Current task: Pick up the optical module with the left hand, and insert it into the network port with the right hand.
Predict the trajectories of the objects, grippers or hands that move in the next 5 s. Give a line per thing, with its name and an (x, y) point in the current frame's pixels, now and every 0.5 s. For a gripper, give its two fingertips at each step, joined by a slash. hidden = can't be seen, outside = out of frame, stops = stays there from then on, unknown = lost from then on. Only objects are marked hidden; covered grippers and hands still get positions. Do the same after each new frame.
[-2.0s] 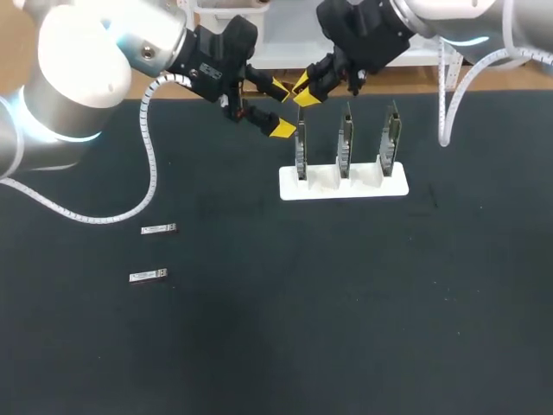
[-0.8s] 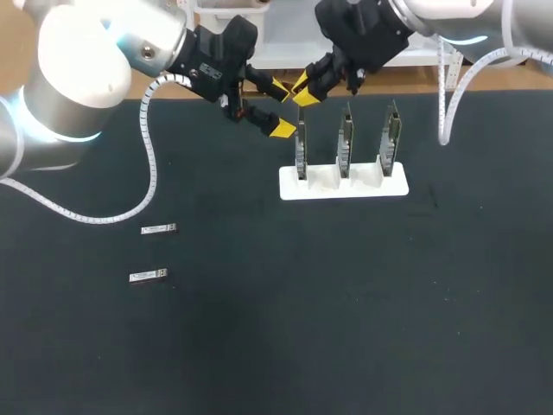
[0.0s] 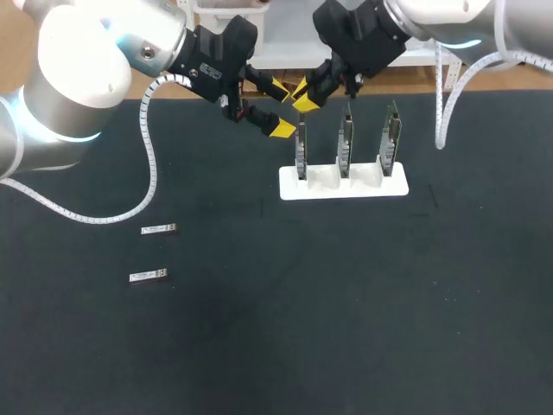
robot's right gripper: (298, 105)/(297, 100) (297, 109)/(297, 100) (306, 110)/(306, 76) (320, 108)/(323, 82) (317, 100)/(317, 96) (305, 99)/(305, 99) (298, 103)/(298, 103) (297, 105)/(297, 105) stops

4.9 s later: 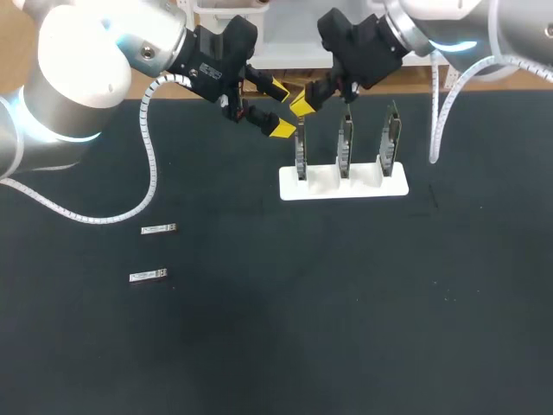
robot's left gripper: (285, 98)/(290, 131) (285, 98)/(290, 131) (285, 98)/(290, 131) (285, 98)/(290, 131) (285, 98)/(290, 131) (285, 98)/(290, 131) (285, 98)/(290, 131) (285, 98)/(290, 131) (285, 98)/(290, 131) (273, 100)/(281, 132) (209, 128)/(223, 162)
robot's right gripper: (295, 110)/(295, 110) (304, 87)/(304, 87) (348, 87)/(348, 87) (363, 92)/(363, 92) (366, 96)/(366, 95) (362, 99)/(362, 99) (363, 98)/(363, 98) (363, 98)/(363, 94) (365, 110)/(362, 85) stops

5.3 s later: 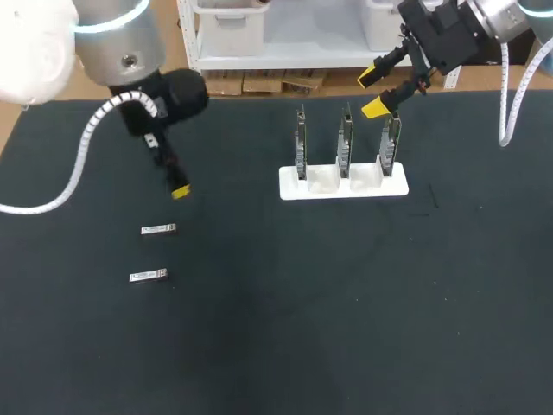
silver optical module: (159, 229) (159, 229) (159, 229) (159, 229) (159, 229) (159, 229) (159, 229) (159, 229) (159, 229) (164, 225) (193, 196)
robot's left gripper: (163, 156)/(181, 191) (139, 185)/(141, 221) (154, 197)/(154, 236) (147, 211)/(148, 249) (149, 211)/(149, 249) (150, 215)/(150, 252) (148, 218)/(147, 256) (150, 217)/(150, 255) (151, 222)/(152, 246) (151, 230)/(151, 235) (177, 201)/(178, 205)

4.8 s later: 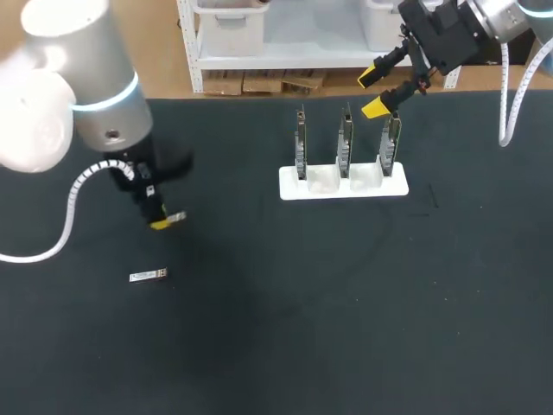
silver optical module: (169, 220) (228, 161) (237, 144) (257, 128) (278, 101) (287, 92) (301, 84) (304, 81) (320, 75) (326, 79) (337, 81)
robot's left gripper: (161, 221)/(161, 225) (220, 163)/(221, 168) (229, 147)/(230, 152) (250, 131)/(251, 136) (271, 104)/(271, 110) (281, 95)/(281, 101) (297, 88)/(297, 94) (298, 85)/(297, 90) (315, 80)/(315, 86) (322, 85)/(322, 90) (331, 87)/(331, 92)

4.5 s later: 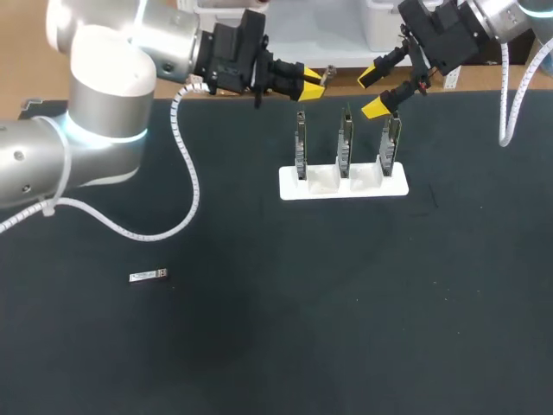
silver optical module: (326, 79) (337, 81) (347, 83) stops
robot's left gripper: (322, 85)/(322, 90) (331, 87)/(331, 92) (344, 91)/(344, 96) stops

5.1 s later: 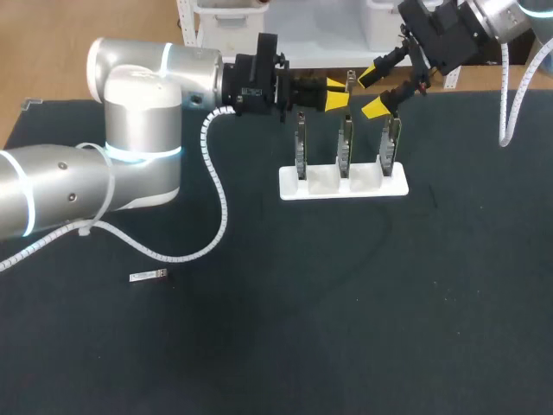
robot's right gripper: (365, 112)/(361, 84) (365, 112)/(361, 84) (365, 112)/(361, 84) (365, 112)/(361, 84) (365, 112)/(361, 84) (365, 112)/(361, 84) (365, 112)/(361, 84) (365, 112)/(361, 84) (365, 112)/(361, 84) (373, 104)/(370, 74) (377, 95)/(369, 66)

